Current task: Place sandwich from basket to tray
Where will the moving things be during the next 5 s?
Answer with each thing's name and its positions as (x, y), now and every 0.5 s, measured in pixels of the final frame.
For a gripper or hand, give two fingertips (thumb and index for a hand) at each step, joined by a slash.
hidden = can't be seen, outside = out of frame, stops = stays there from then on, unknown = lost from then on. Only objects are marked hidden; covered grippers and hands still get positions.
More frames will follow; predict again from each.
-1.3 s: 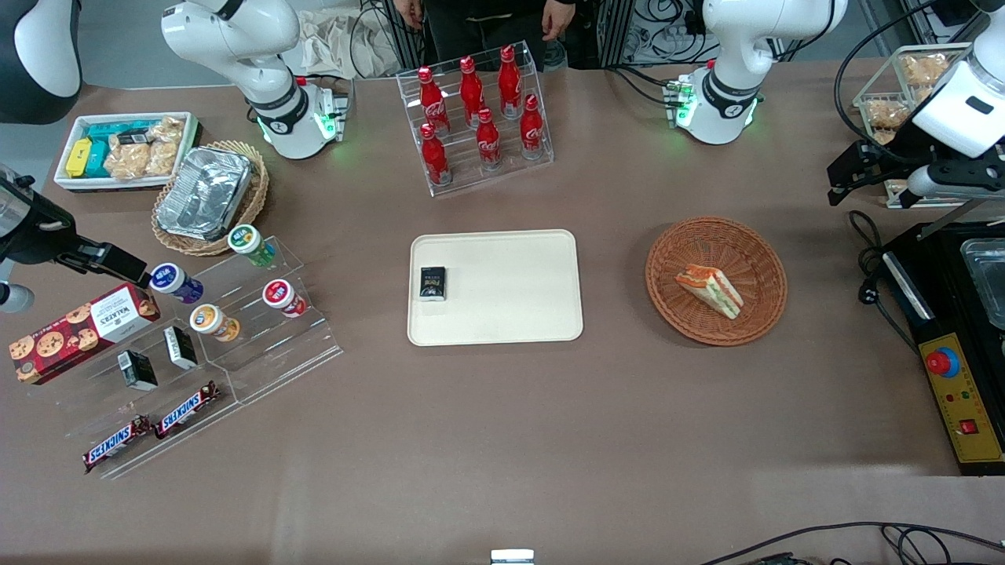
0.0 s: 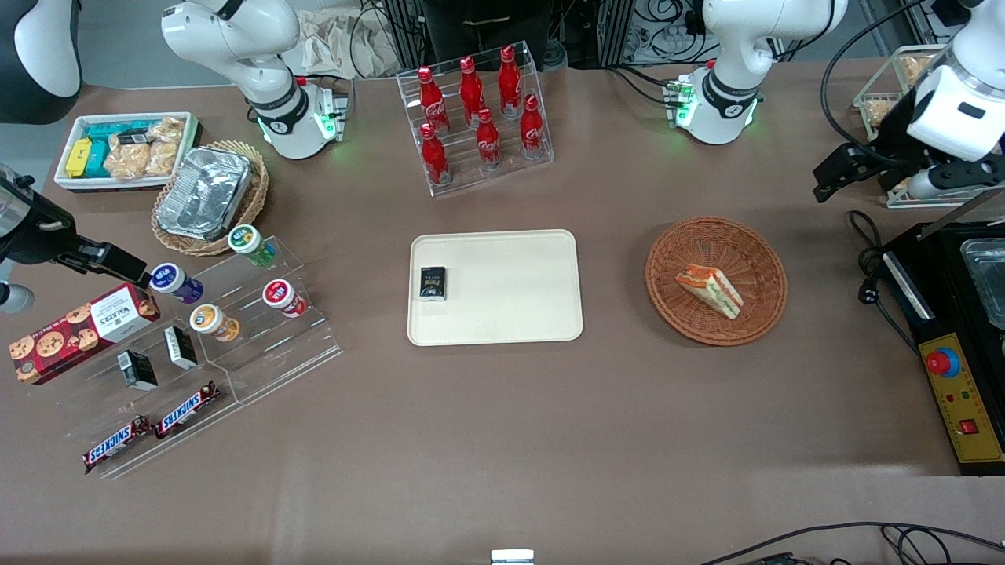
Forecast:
wrapped triangular sandwich: (710, 289) (710, 289) (710, 289) (710, 289) (710, 289) (710, 289) (710, 289) (710, 289) (713, 291) (698, 267) (647, 260)
gripper: (820, 198)/(878, 188) (790, 217)/(837, 190) (758, 255)/(795, 218) (737, 282)/(768, 244) (723, 295)/(749, 258) (714, 313)/(733, 276) (708, 313)/(727, 278) (704, 308)/(721, 275) (710, 303)/(717, 289) (708, 266)/(714, 258) (636, 247)/(645, 241)

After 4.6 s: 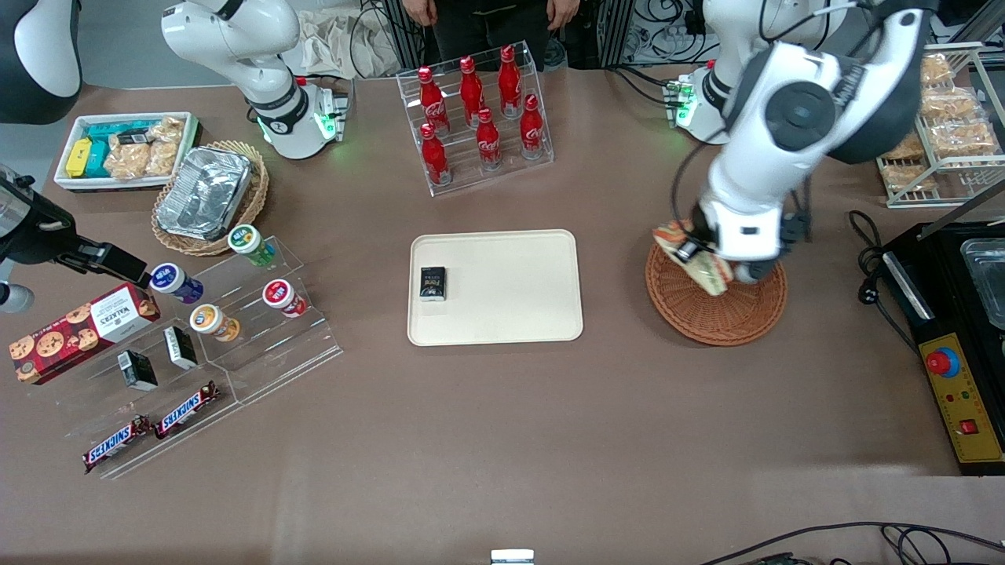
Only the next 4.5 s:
wrapped triangular sandwich: (691, 257) (630, 261) (569, 265) (557, 277) stops
human hand on the right: (550, 19)/(554, 28) (547, 13)/(551, 20) (544, 7)/(548, 12) (535, 8)/(540, 12) (535, 8)/(540, 13) (534, 9)/(539, 15) (532, 9)/(537, 17) (531, 9)/(536, 17) (536, 7)/(541, 12) (537, 6)/(542, 11)
gripper: (688, 256)/(695, 248) (606, 244)/(616, 240) (550, 251)/(560, 249) (547, 271)/(556, 271) (553, 268)/(562, 268) (546, 270)/(562, 270) (525, 292)/(569, 290) (616, 299)/(671, 291) (708, 276)/(768, 269) (776, 241)/(839, 238)

